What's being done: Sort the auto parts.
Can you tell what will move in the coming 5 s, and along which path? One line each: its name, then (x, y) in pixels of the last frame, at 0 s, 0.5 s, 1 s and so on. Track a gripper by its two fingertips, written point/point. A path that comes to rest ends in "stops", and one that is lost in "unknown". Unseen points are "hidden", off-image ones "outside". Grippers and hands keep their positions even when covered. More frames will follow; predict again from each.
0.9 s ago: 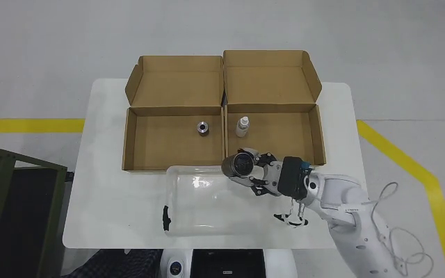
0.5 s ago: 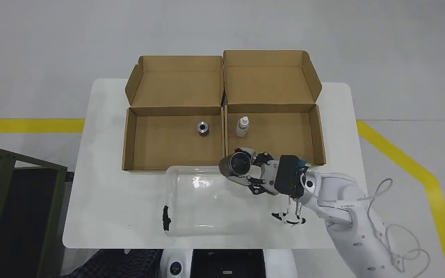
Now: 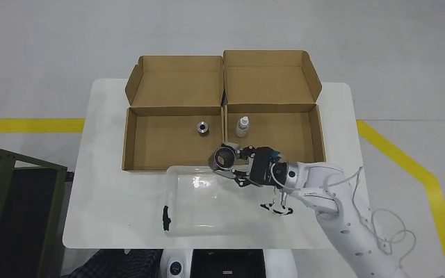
large dark metal sleeve: (222, 159) (208, 144) (205, 144) stops
robot's right gripper: (214, 170)/(221, 148) (201, 154)/(207, 134) (189, 152)/(194, 133) (191, 153)/(195, 136) (194, 154)/(198, 138) (196, 155)/(201, 137) (196, 153)/(201, 131) (195, 151)/(205, 114) (232, 154)/(255, 111) (277, 157)/(313, 117) (312, 166)/(353, 129)

